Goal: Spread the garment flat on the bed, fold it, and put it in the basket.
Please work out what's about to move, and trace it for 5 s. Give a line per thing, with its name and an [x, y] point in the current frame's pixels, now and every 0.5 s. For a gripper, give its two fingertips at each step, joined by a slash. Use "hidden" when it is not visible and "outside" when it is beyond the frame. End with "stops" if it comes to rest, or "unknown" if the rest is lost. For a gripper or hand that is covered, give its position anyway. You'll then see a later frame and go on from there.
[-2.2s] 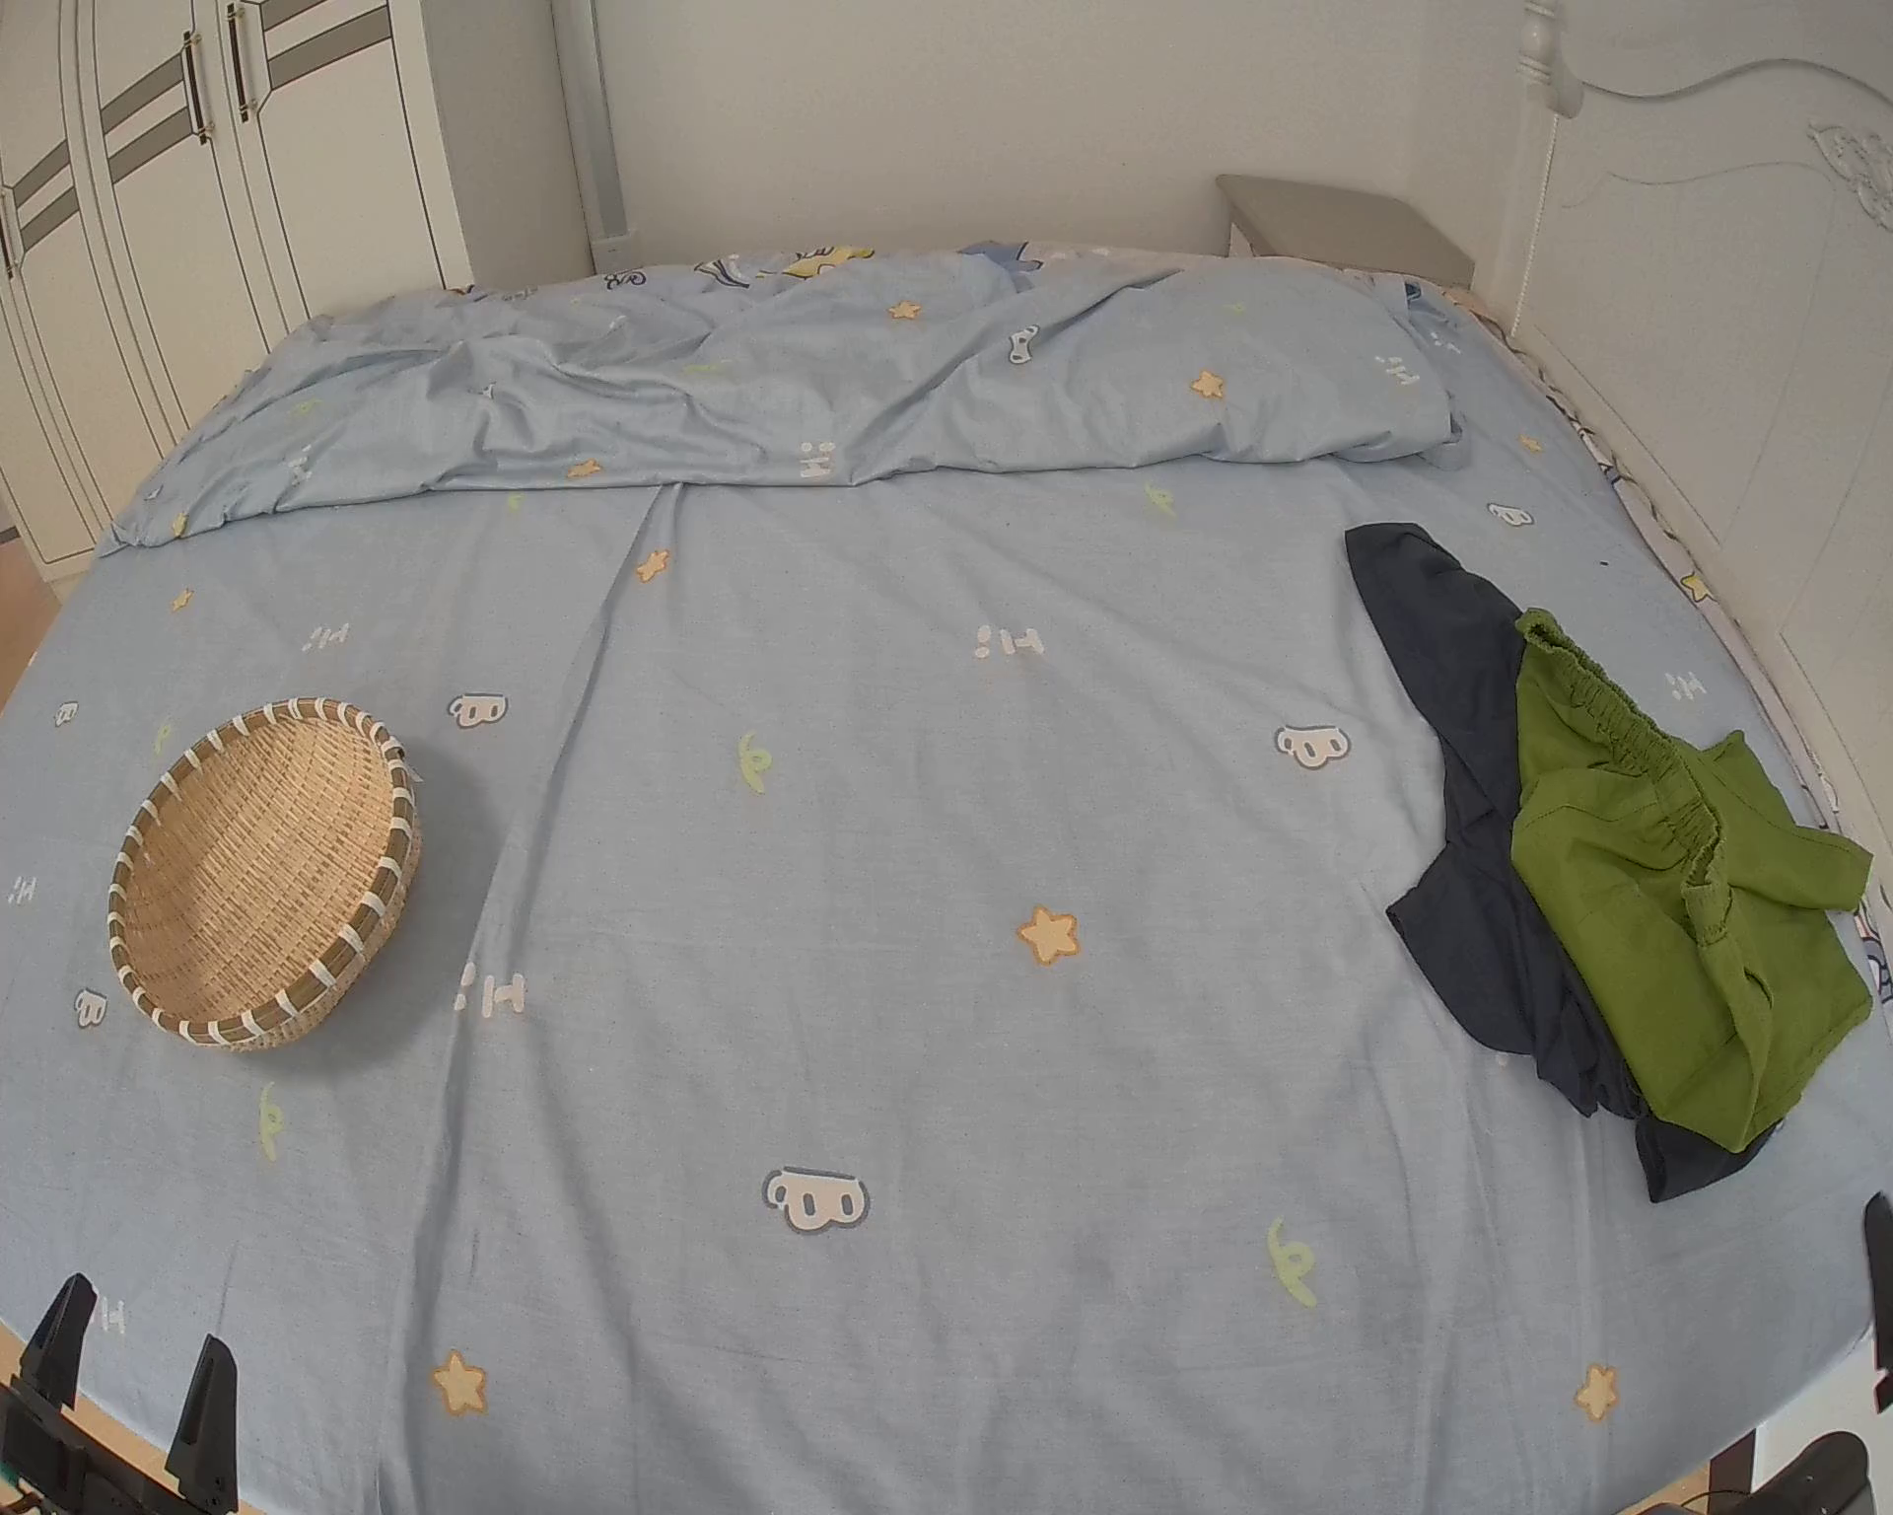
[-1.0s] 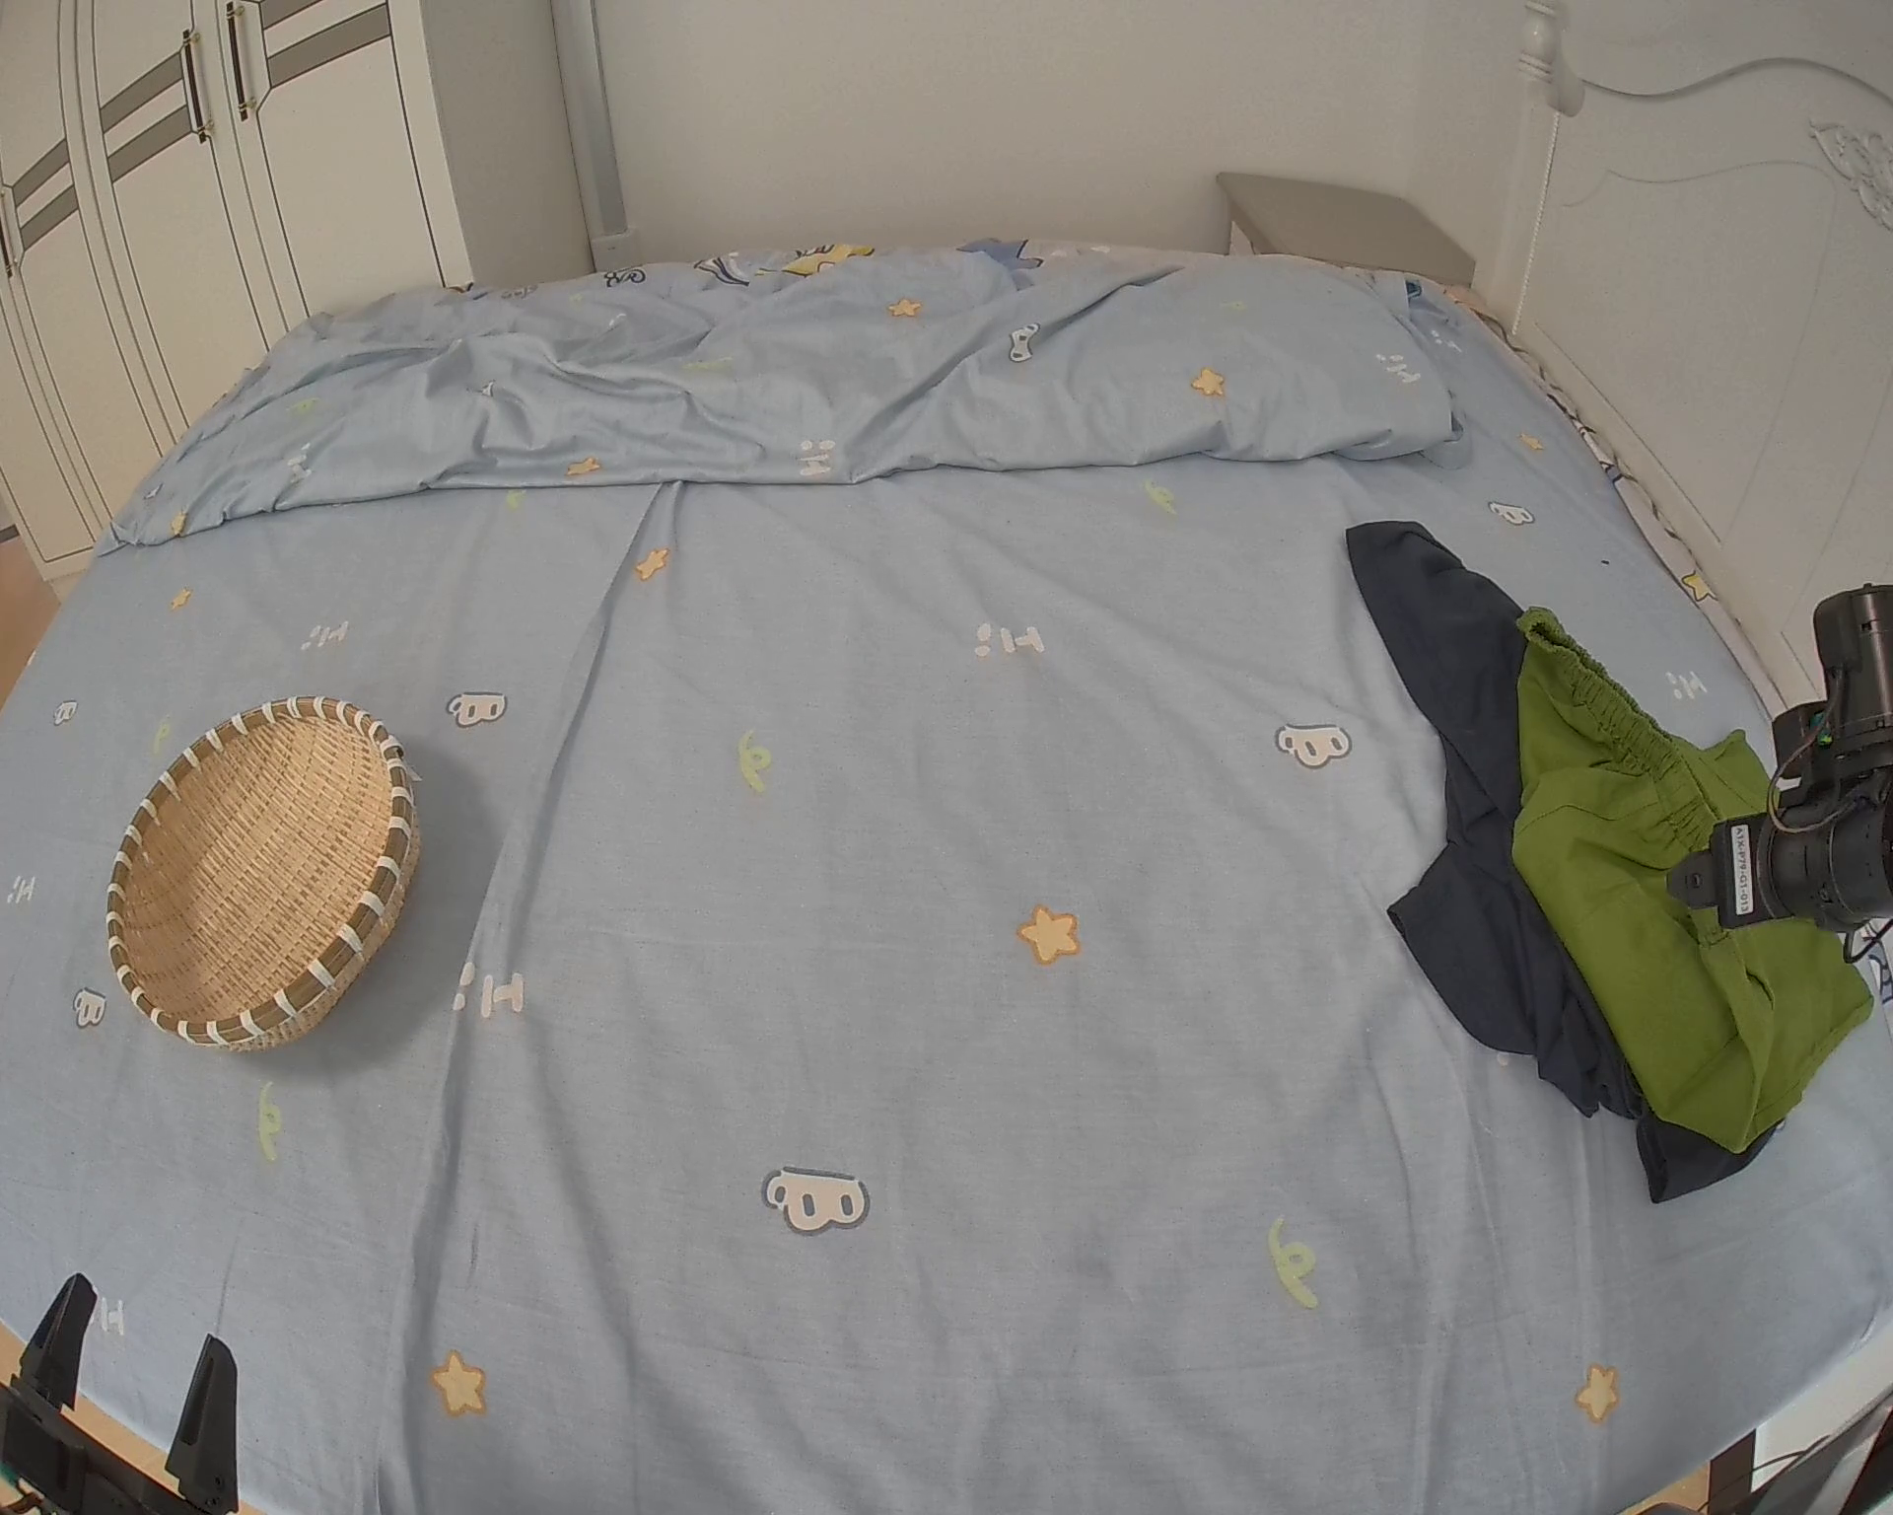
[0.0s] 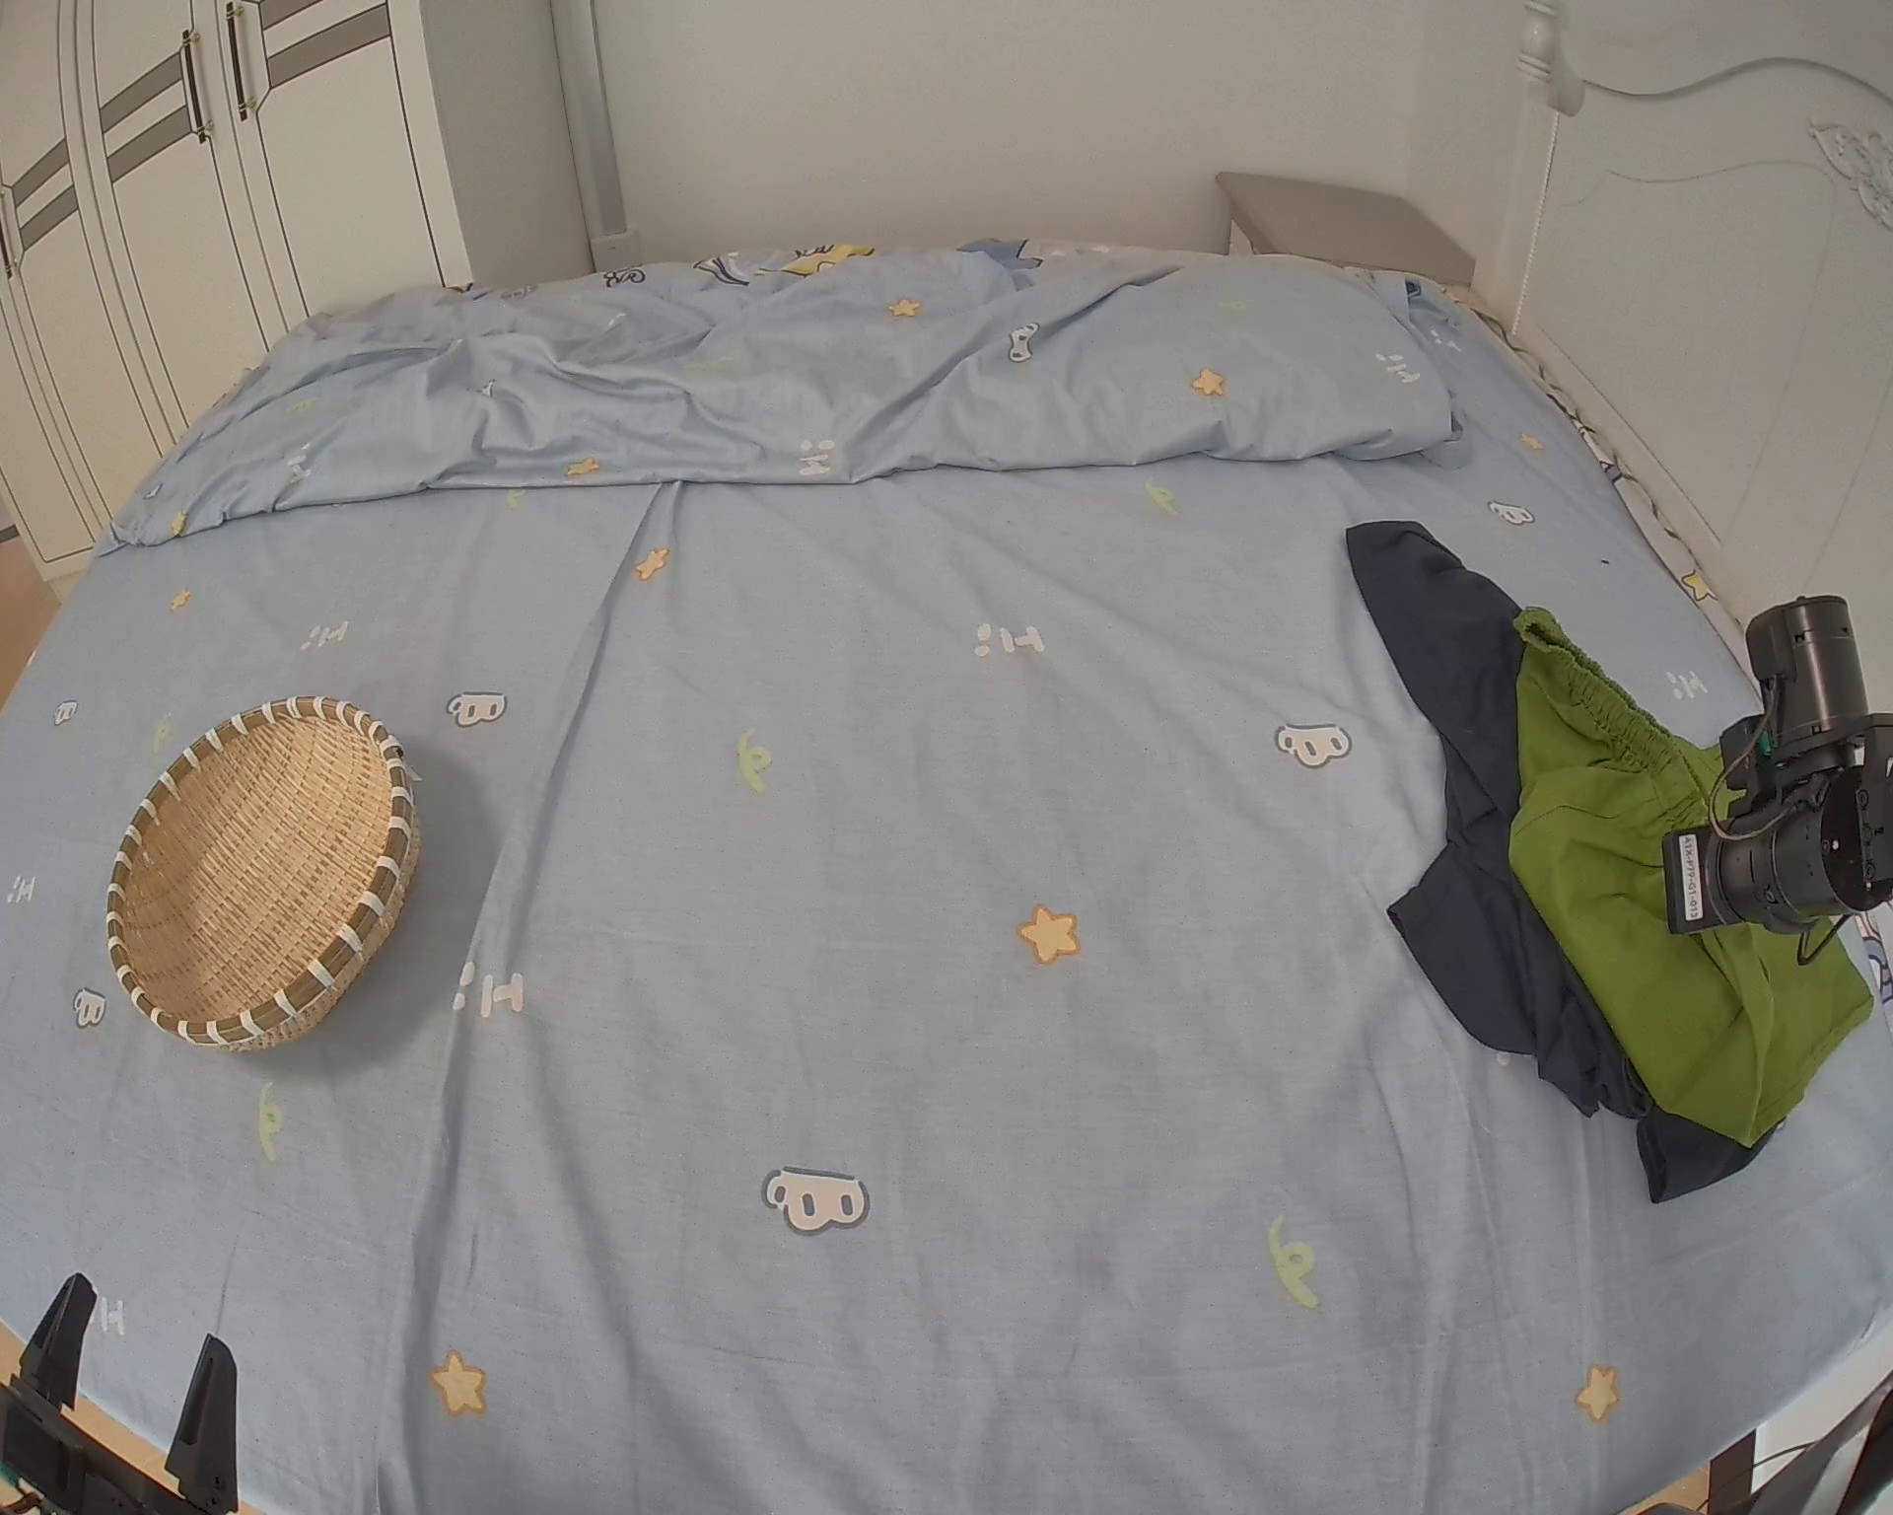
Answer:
green shorts: [1680, 894] [1556, 911] [1432, 929] [1307, 947] [1165, 1042] [1083, 1062] [1085, 1060] [1087, 1057] stops
robot's left gripper: [79, 1269]/[208, 1334] [79, 1269]/[208, 1334] [79, 1269]/[208, 1334] [79, 1269]/[208, 1334] [79, 1269]/[208, 1334] [79, 1269]/[208, 1334] [81, 1268]/[216, 1341] outside/[28, 1203] [248, 1009]/[307, 984] [585, 1189]/[678, 1130] [647, 1291]/[744, 1231]
robot's right gripper: [1677, 881]/[1693, 877] [1539, 843]/[1557, 842] [1305, 720]/[1328, 721] [881, 678]/[914, 678] [679, 849]/[745, 841] [676, 983]/[911, 935] [1273, 931]/[1423, 943] [1510, 949]/[1596, 986] [1536, 943]/[1616, 968] [1518, 974]/[1608, 971] [1514, 986]/[1605, 984]

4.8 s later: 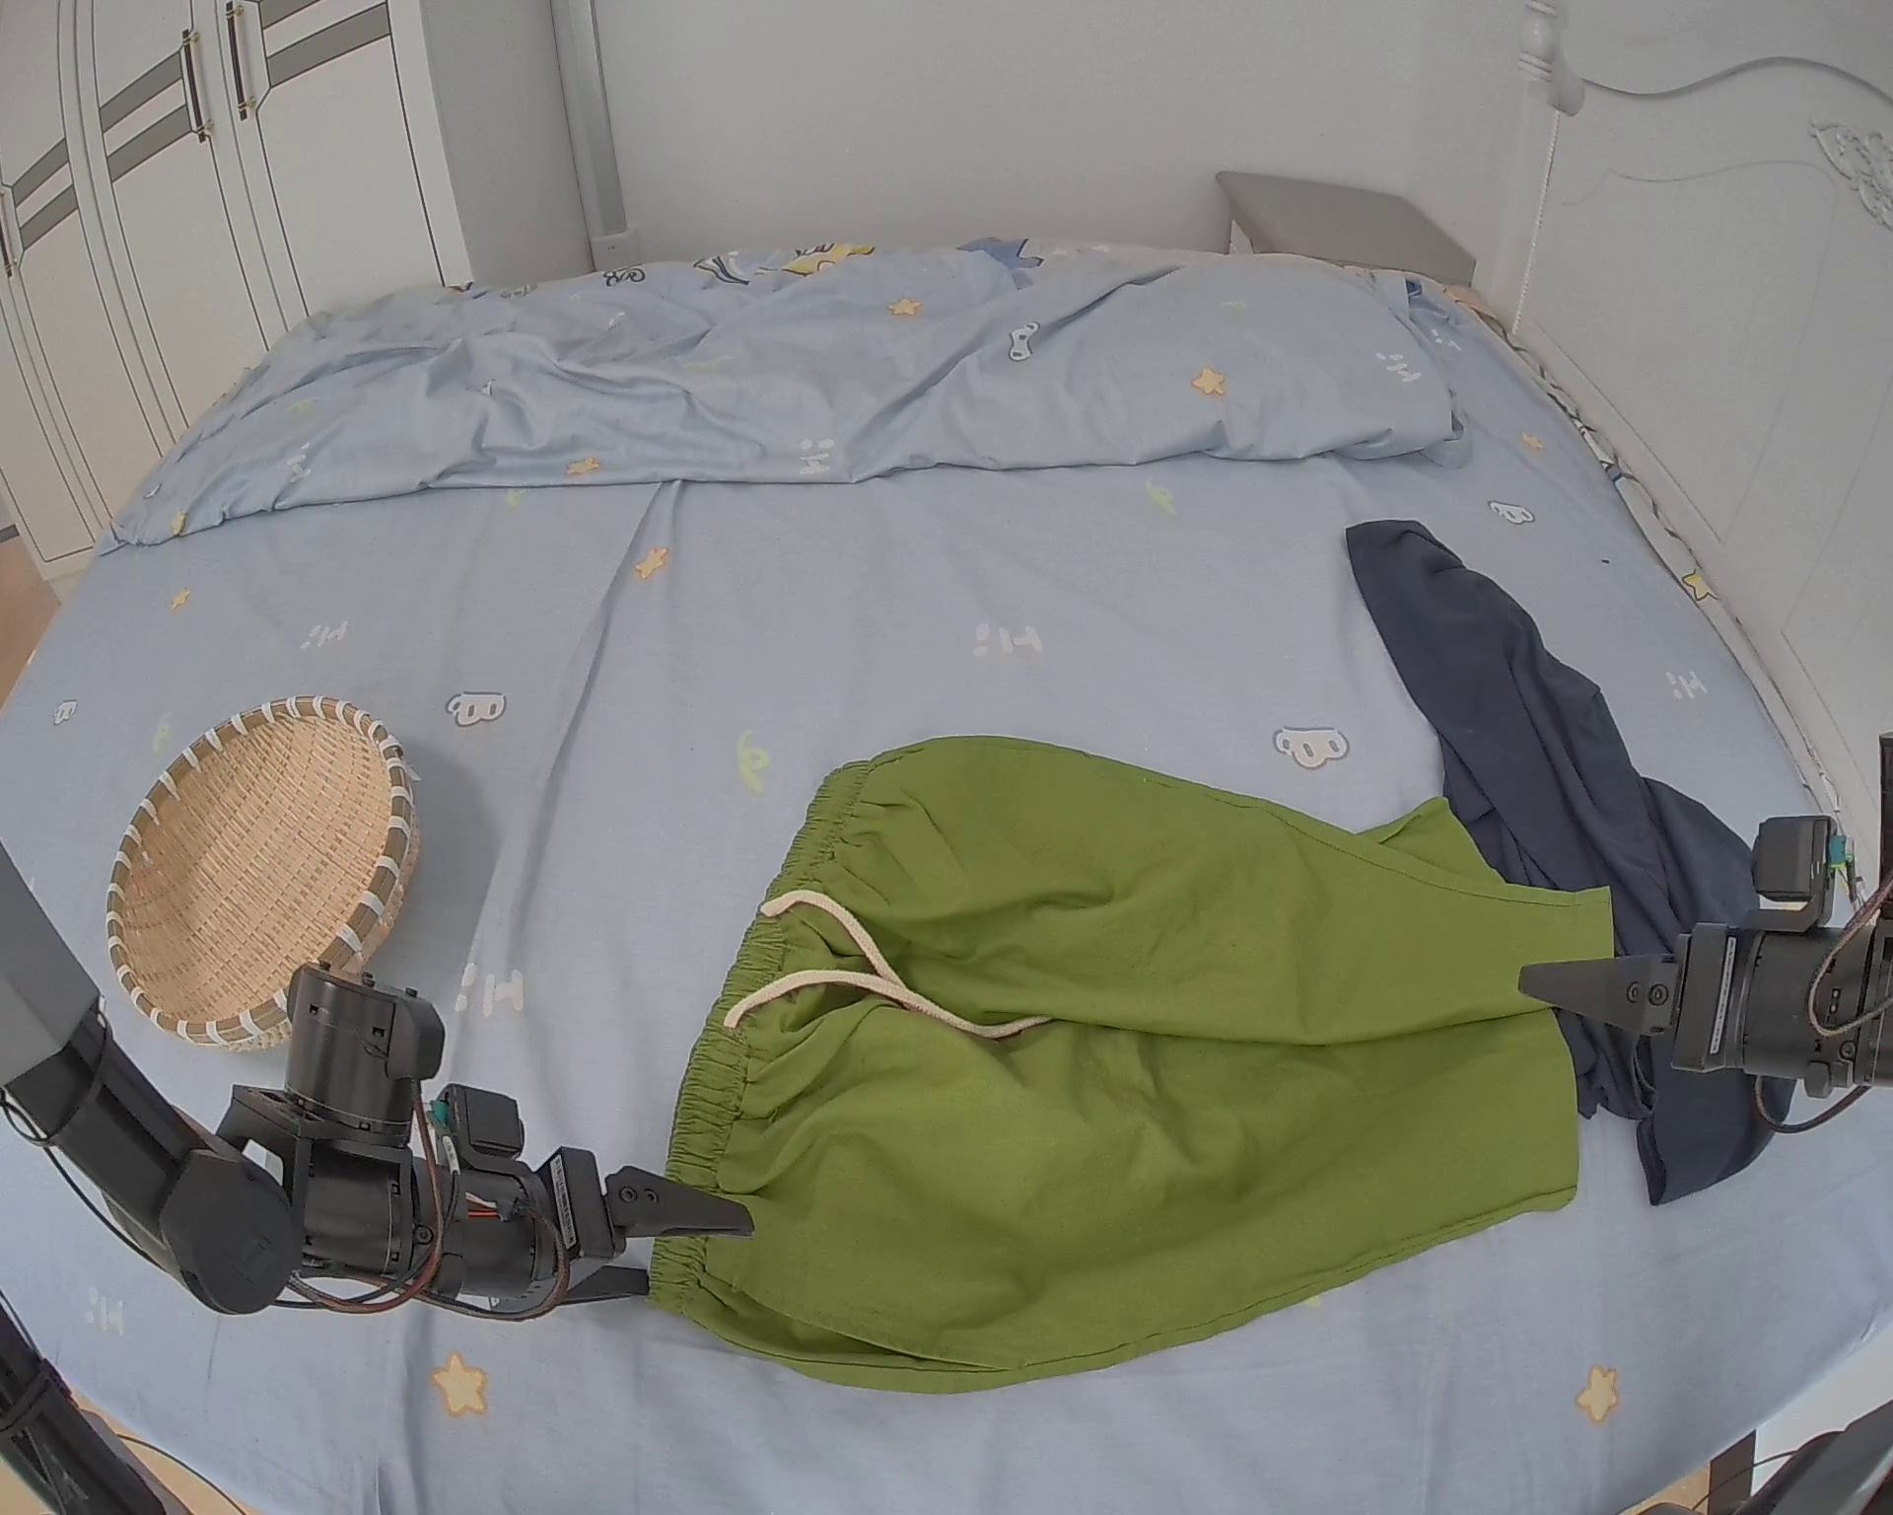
green shorts: [1100, 1059] [1100, 1061] [1100, 1062] [1100, 1062] [1093, 1059] [1051, 1071] [1021, 1079] stops
robot's left gripper: [642, 1273]/[737, 1212] [642, 1299]/[739, 1241] [635, 1290]/[731, 1233] [656, 1305]/[757, 1257] [701, 1279]/[710, 1274] [589, 1292]/[596, 1287] [555, 1300]/[562, 1295] [537, 1262]/[543, 1257] stops
robot's right gripper: [1516, 981]/[1606, 979] [1510, 991]/[1601, 988] [1507, 997]/[1599, 993] [1507, 997]/[1599, 992] [1507, 999]/[1599, 994] [1504, 1081]/[1597, 1071] [1481, 1268]/[1560, 1261] [1447, 1269]/[1521, 1252] [1421, 1267]/[1490, 1252] [1393, 1286]/[1463, 1268] [1420, 1270]/[1446, 1264]

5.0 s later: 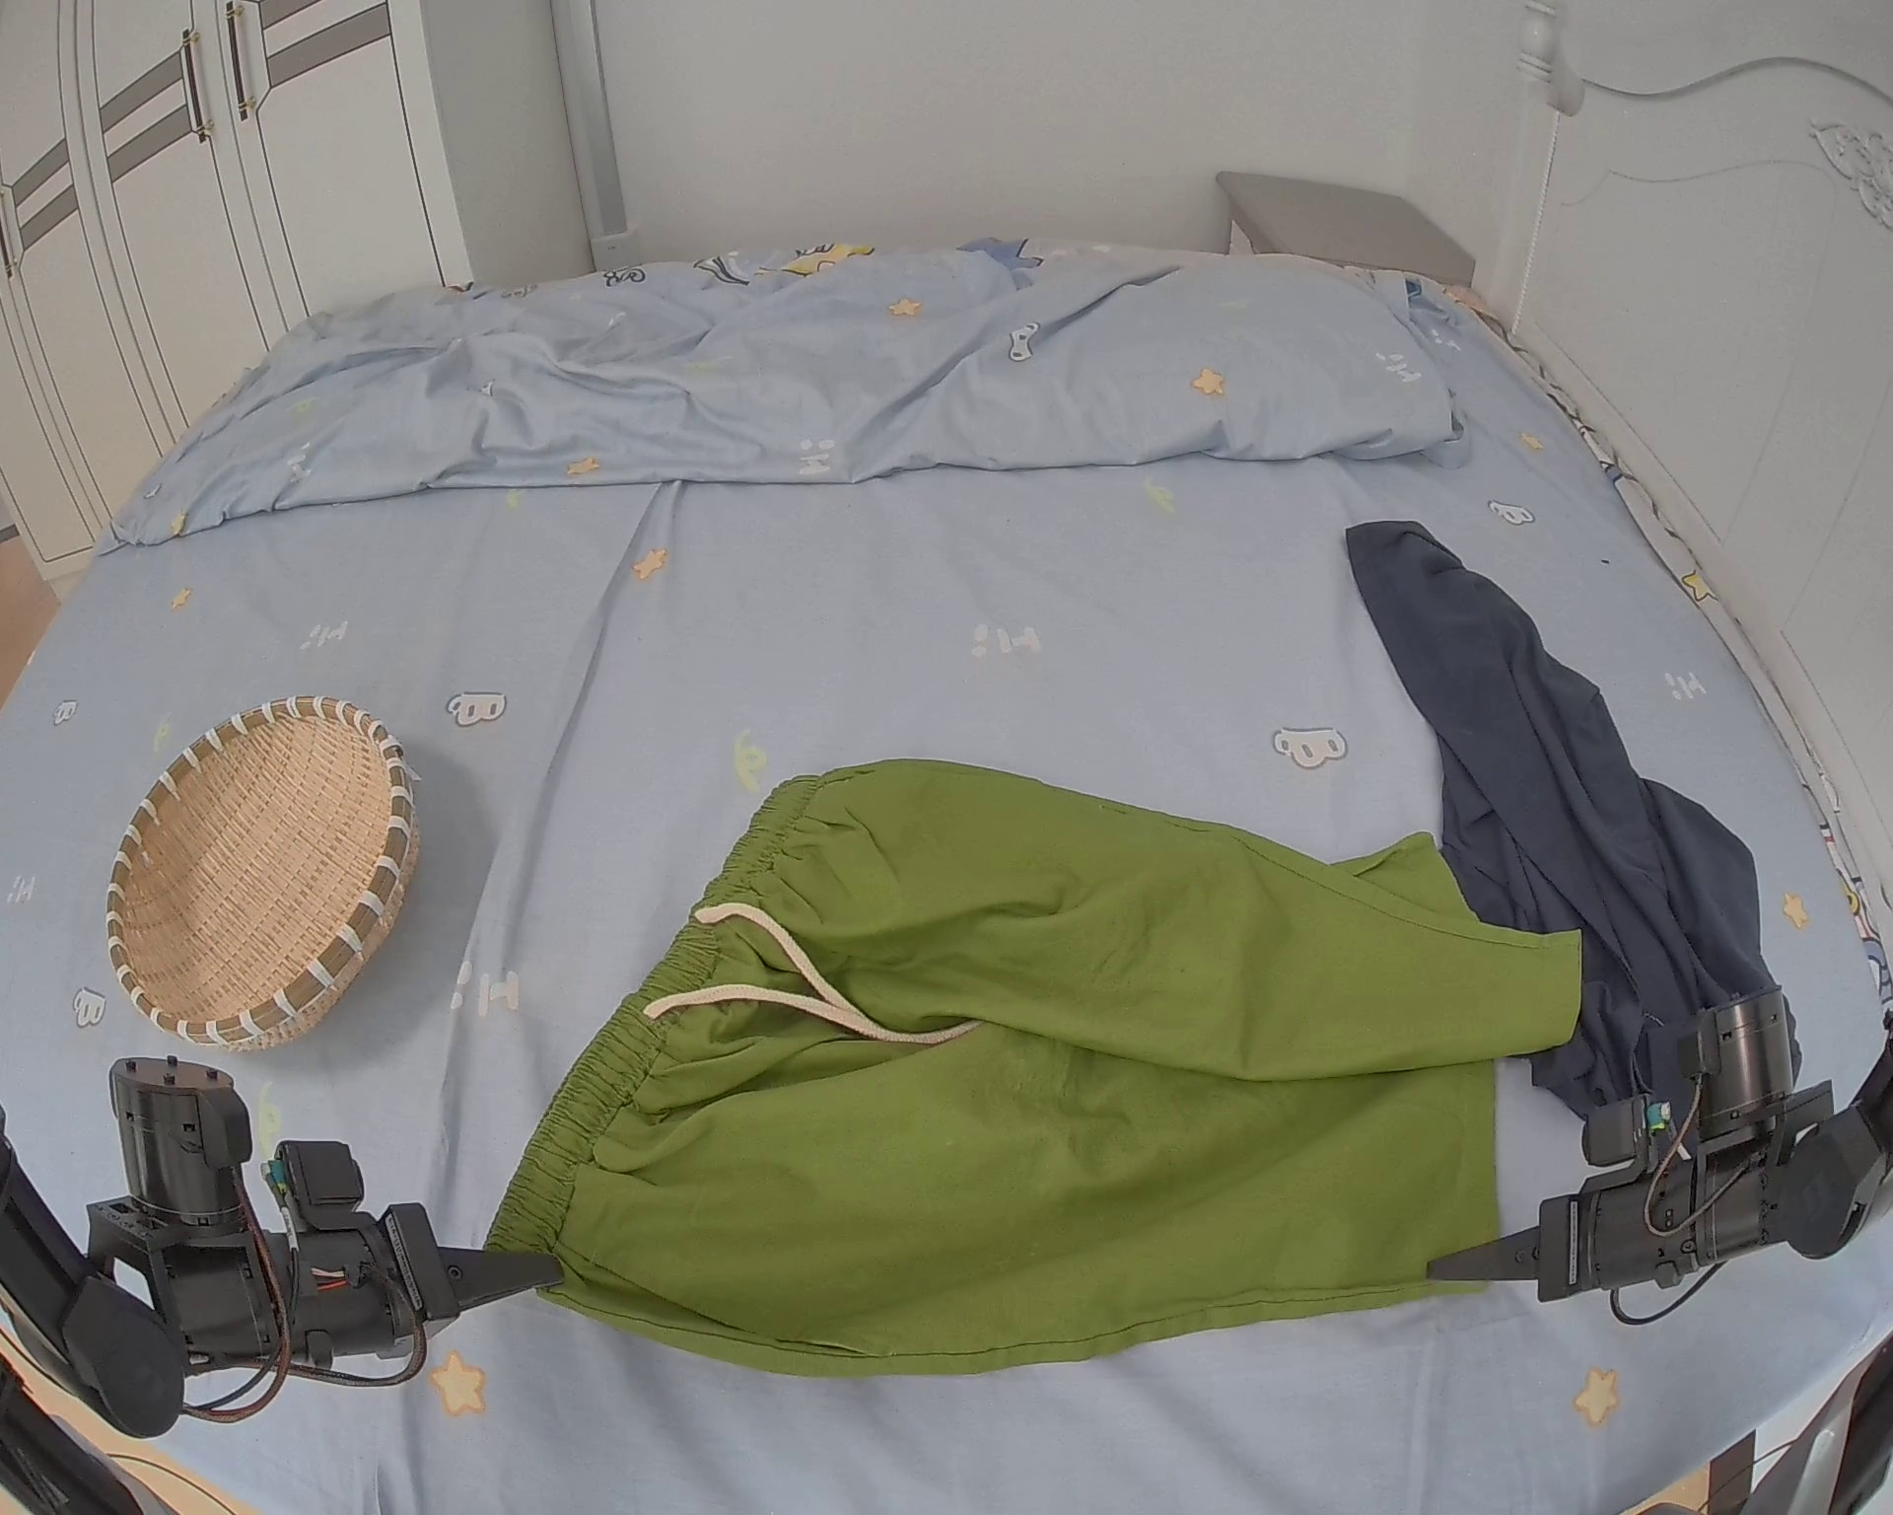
green shorts: [1012, 1077] [999, 1090] [981, 1159] [980, 1230] [983, 1250] stops
robot's left gripper: [538, 1258]/[544, 1253] [502, 1243]/[509, 1237] [467, 1355]/[474, 1351] [464, 1456]/[472, 1456] [468, 1471]/[477, 1471] [448, 1484]/[532, 1486] [375, 1387]/[455, 1374] [292, 1036]/[362, 973] [482, 892]/[570, 810] [622, 945]/[718, 876] [690, 974]/[730, 949]
robot's right gripper: [1420, 1270]/[1446, 1264] [1441, 1273]/[1446, 1272] [1426, 1370]/[1431, 1368] [1447, 1441]/[1452, 1439] [1453, 1464]/[1459, 1462] [1417, 1482]/[1486, 1458] [1439, 1410]/[1509, 1388] [1516, 1159]/[1582, 1148] [1527, 978]/[1592, 976] [1497, 980]/[1573, 968] [1501, 978]/[1577, 968]

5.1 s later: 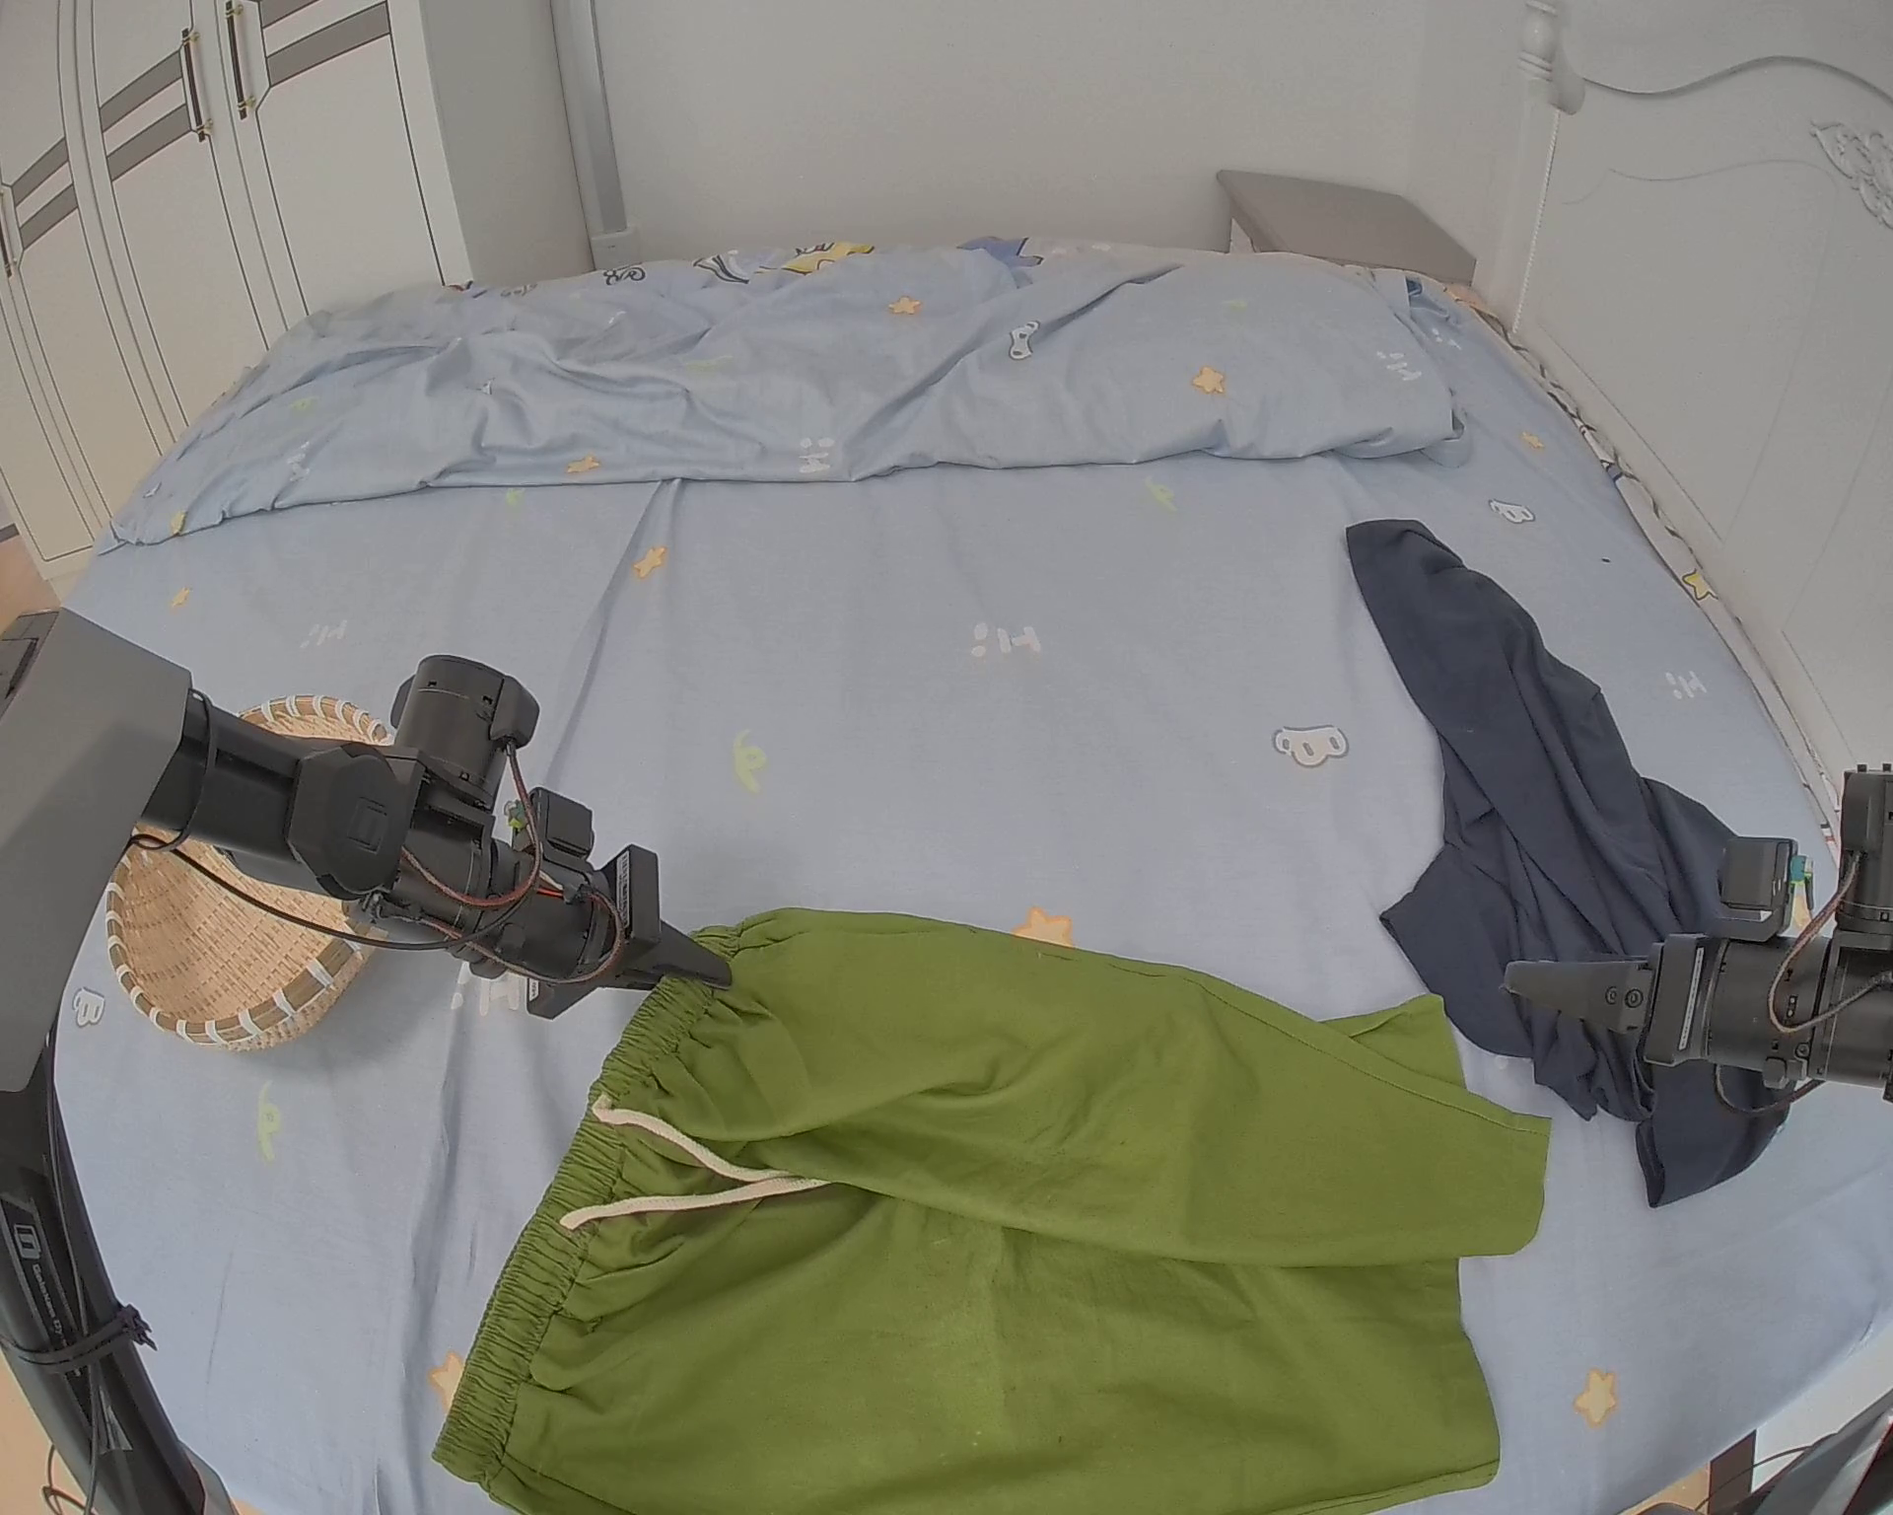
green shorts: [985, 1255] [973, 1243] [973, 1243] [973, 1243] [973, 1243] [972, 1228] [972, 1198] [982, 1124] [975, 1076] [963, 1054] [961, 1058]
robot's left gripper: [706, 970]/[718, 963] [679, 942]/[688, 937] [681, 940]/[689, 935] [679, 943]/[688, 938] [677, 941]/[685, 936] [670, 940]/[678, 935] [619, 882]/[627, 877] [555, 834]/[563, 829] [510, 791]/[518, 786] [507, 767]/[514, 762] [521, 770]/[528, 766]
robot's right gripper: [1501, 978]/[1578, 968] [1517, 1000]/[1594, 996] [1487, 1091]/[1566, 1091] [1447, 1140]/[1528, 1138] [1435, 1141]/[1503, 1136] [1477, 1130]/[1482, 1130] [1491, 1005]/[1497, 1004] [1481, 807]/[1488, 808] [1396, 693]/[1404, 694] [1327, 624]/[1334, 625] [1314, 648]/[1321, 649]

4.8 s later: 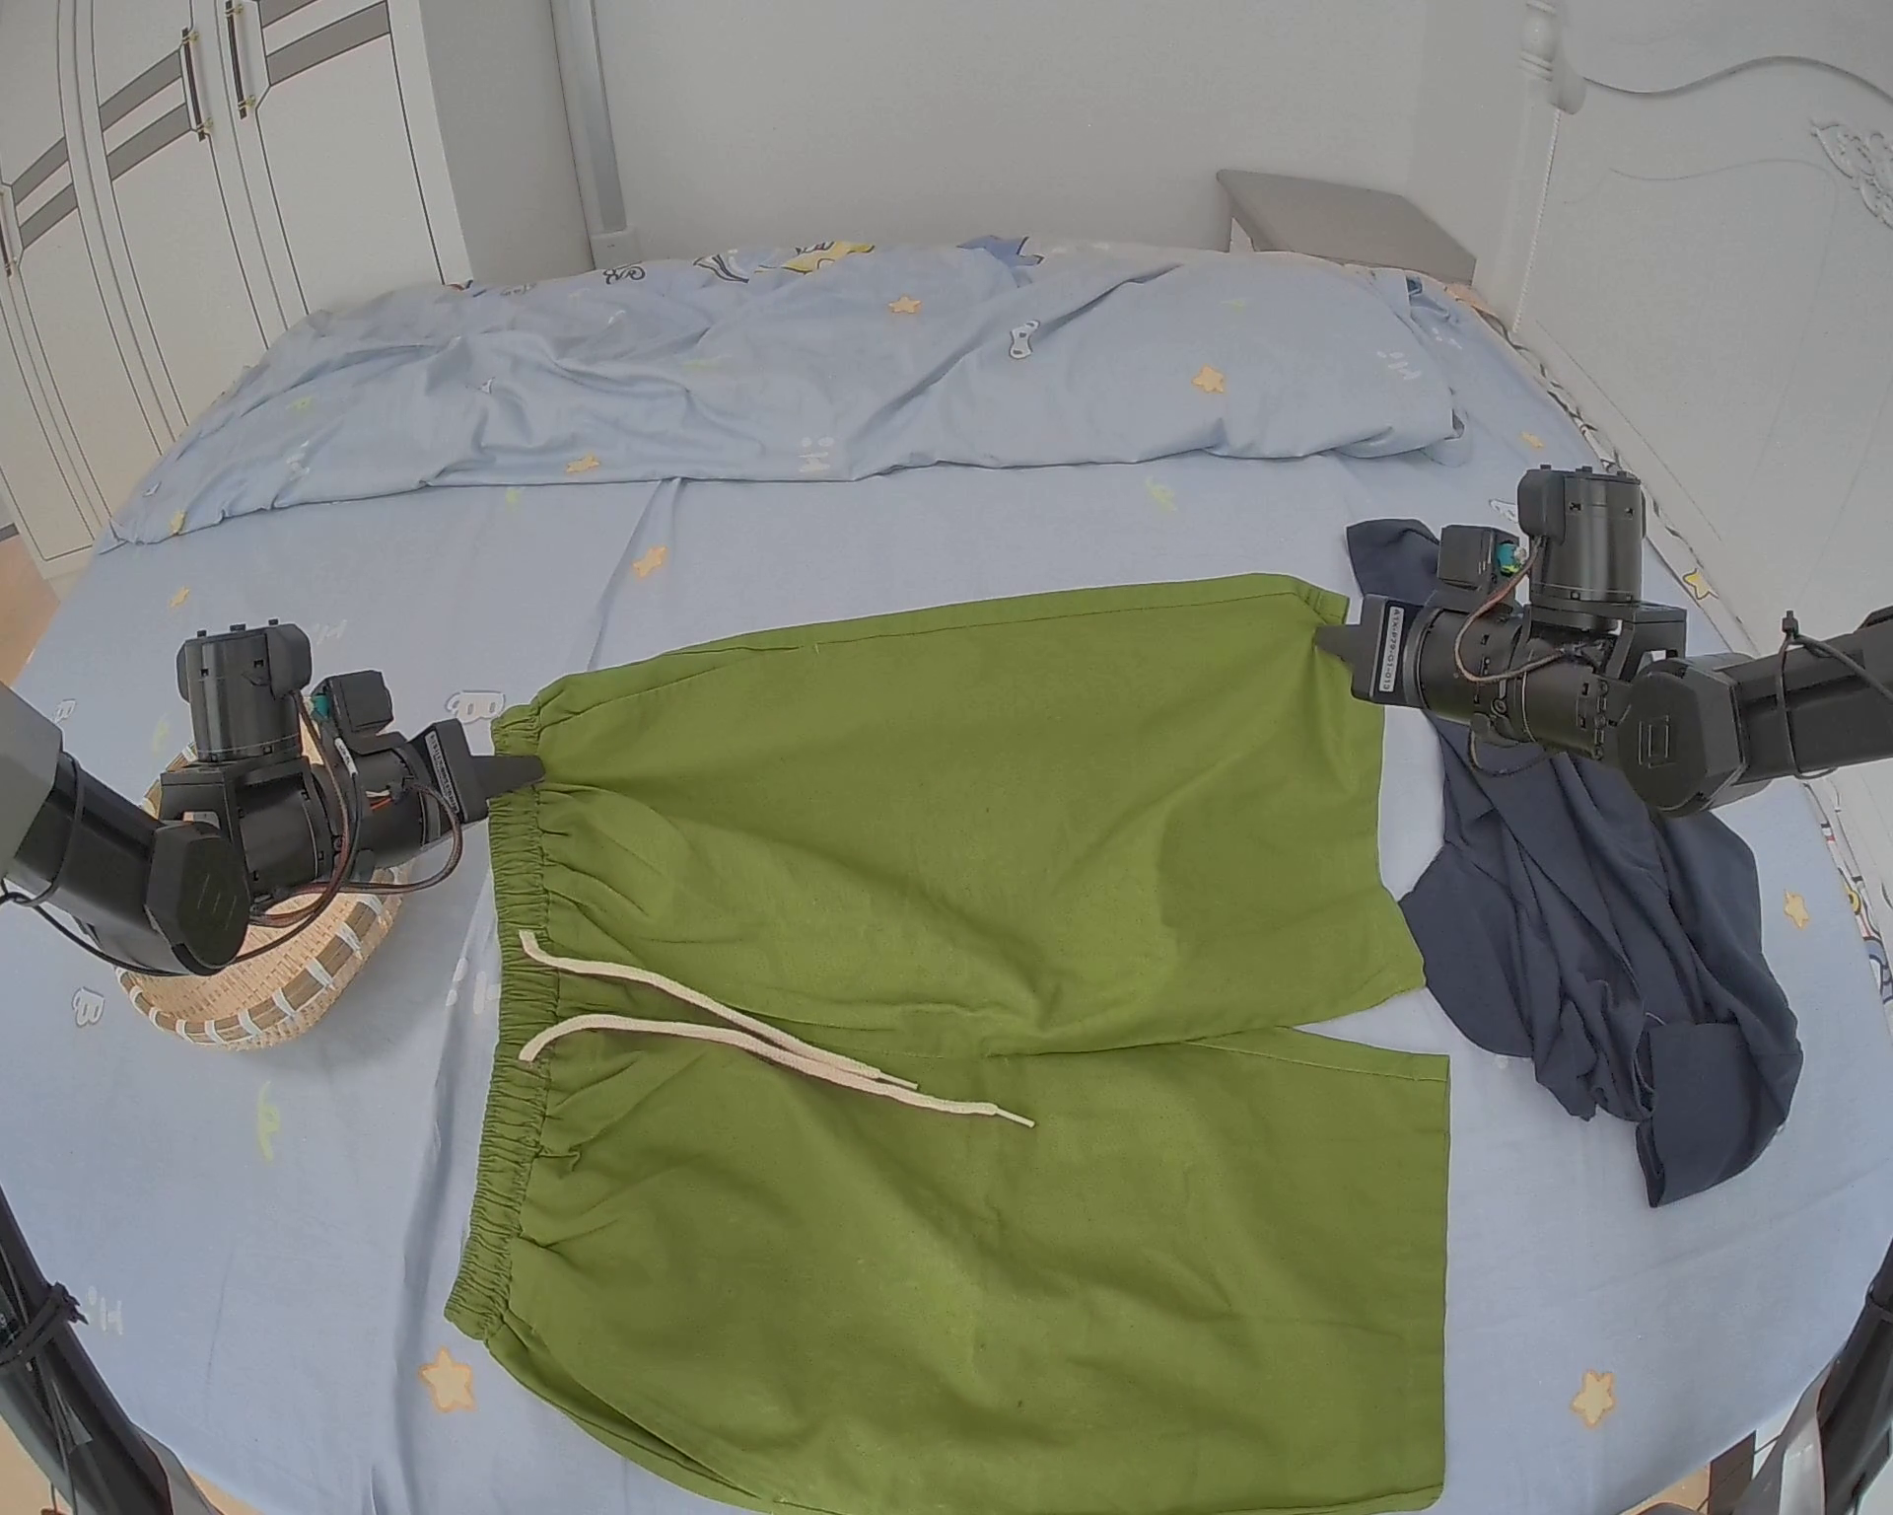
green shorts: [961, 1051] [961, 1068] [961, 1080] [964, 1095] stops
robot's left gripper: [518, 761]/[525, 757] [526, 779]/[534, 775] [538, 779]/[545, 775] [500, 792]/[588, 748] [484, 782]/[571, 716] [462, 1155]/[543, 1092] [443, 1305]/[522, 1266] [435, 1308]/[517, 1290] [468, 1287]/[547, 1266] [501, 1279]/[509, 1277] [476, 1316]/[484, 1314]
robot's right gripper: [1312, 640]/[1319, 641] [1306, 668]/[1313, 669] [1285, 690]/[1294, 691] [1234, 701]/[1338, 711] [1323, 722]/[1425, 754] [1392, 978]/[1485, 996] [1404, 1042]/[1494, 1049] [1402, 1046]/[1492, 1051] [1402, 1048]/[1492, 1053] [1401, 1049]/[1491, 1054] [1413, 1146]/[1504, 1143]

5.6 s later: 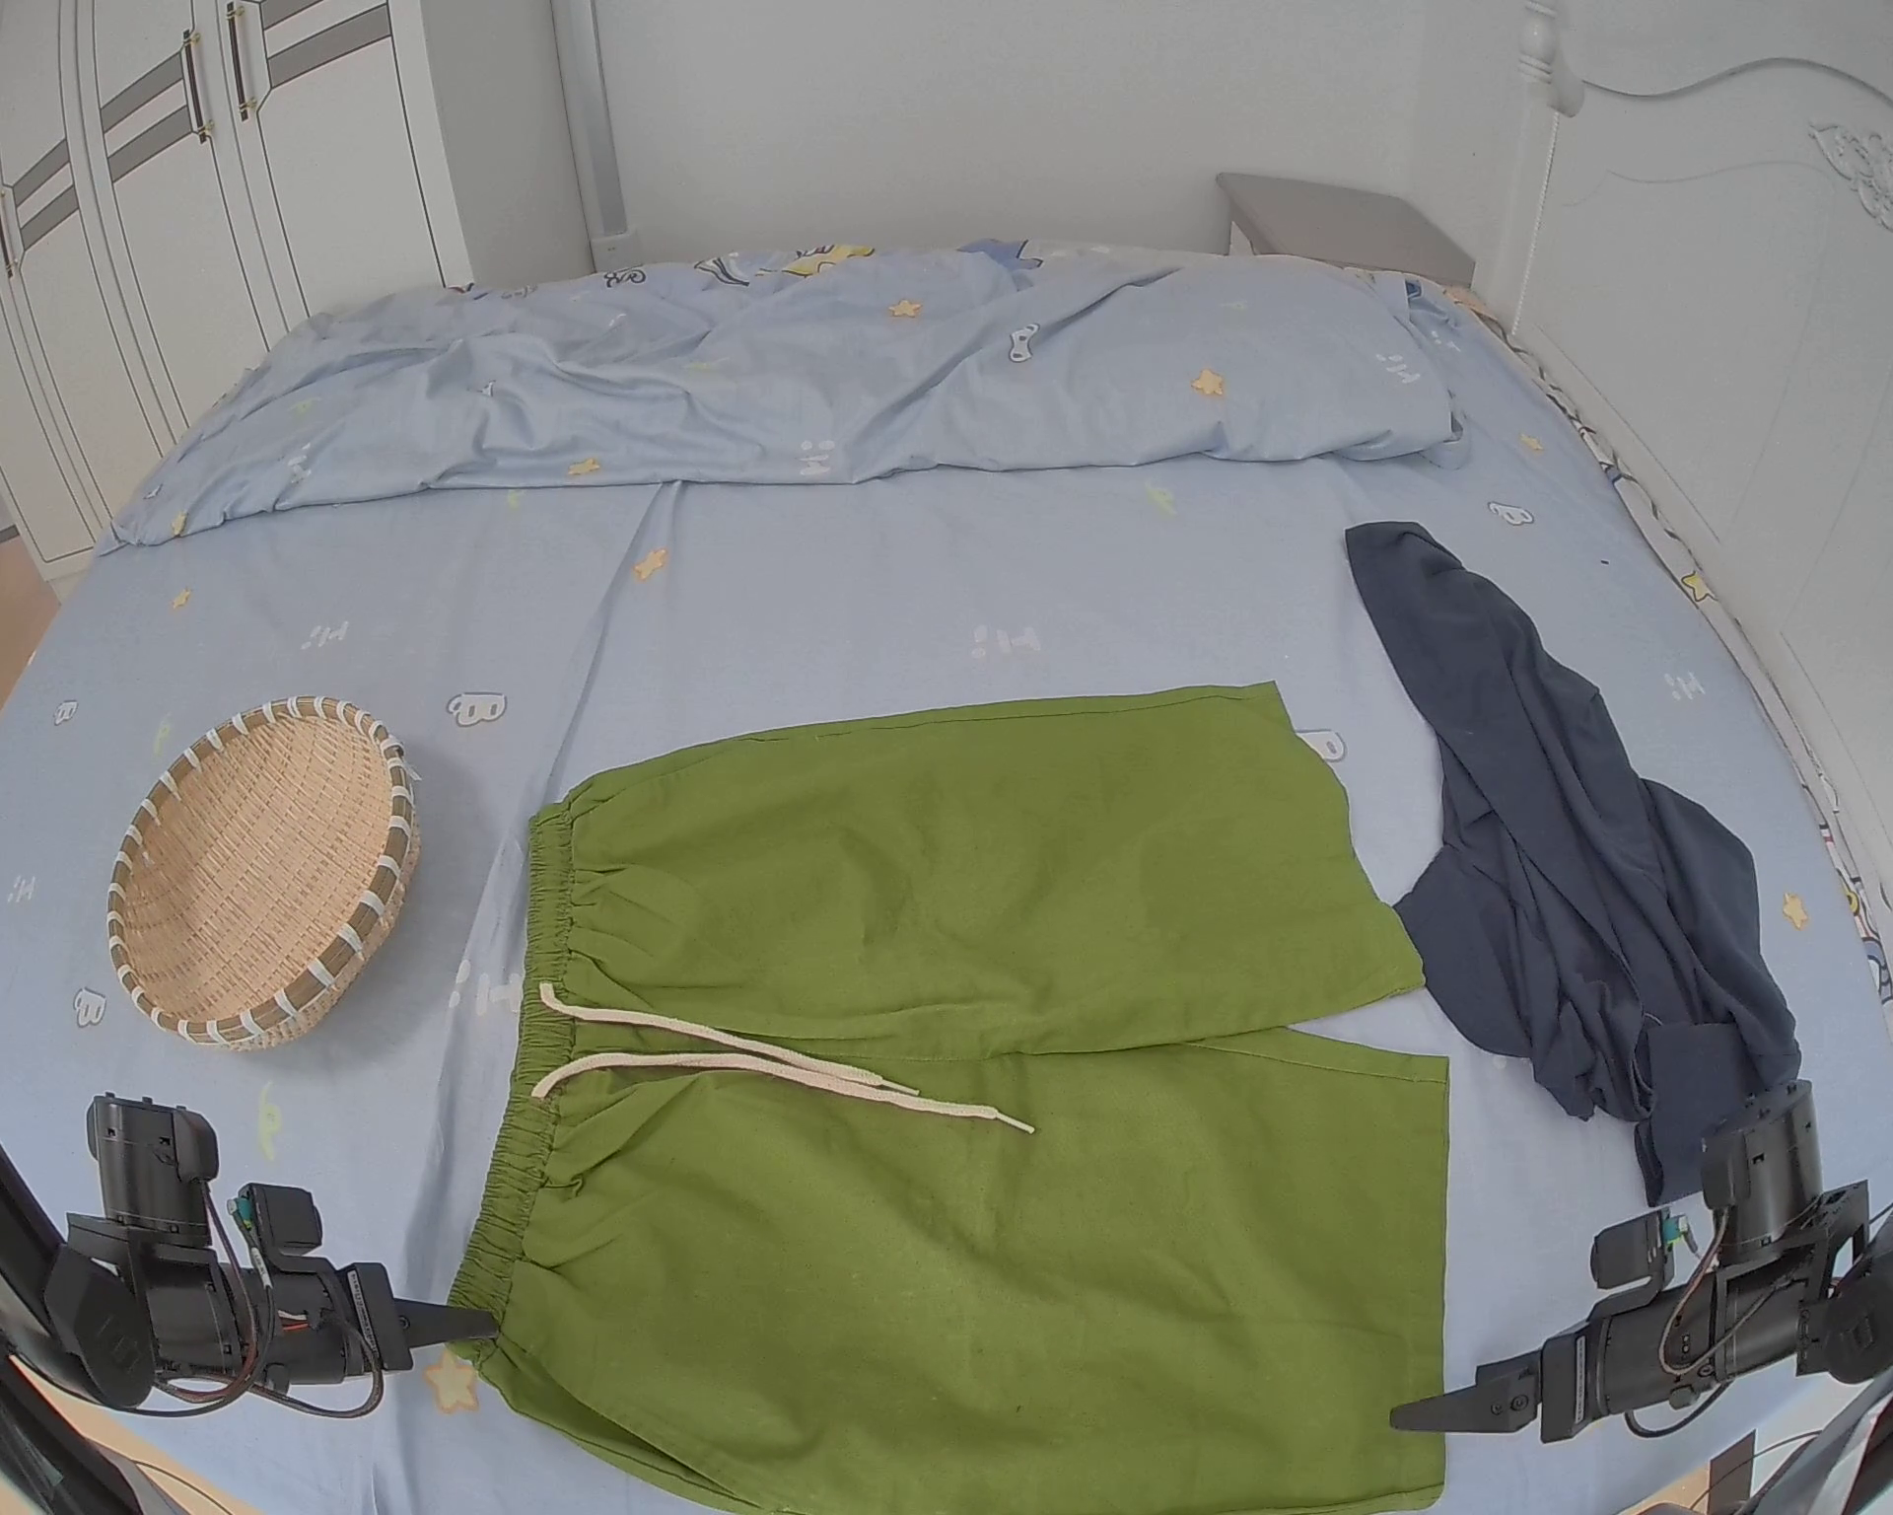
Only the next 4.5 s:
green shorts: [964, 1107] [964, 1107] [964, 1107] [964, 1109] [961, 1111] [950, 1095] [952, 1012] [988, 935] [976, 889] [979, 873]
robot's left gripper: [472, 1312]/[480, 1310] [472, 1312]/[480, 1310] [471, 1312]/[479, 1309] [470, 1311]/[478, 1309] [441, 1304]/[449, 1301] [445, 1305]/[453, 1302] [436, 1123]/[443, 1114] [465, 888]/[473, 877] [482, 835]/[491, 823] [495, 806]/[503, 795]
robot's right gripper: [1386, 1415]/[1468, 1375] [1355, 1498]/[1439, 1446] outside/[1415, 1474] [1367, 1513]/[1392, 1494] outside/[1394, 1513] [1399, 1393]/[1405, 1391] [1410, 1090]/[1416, 1091] [1397, 787]/[1403, 790] [1364, 675]/[1370, 679] [1343, 639]/[1349, 643]

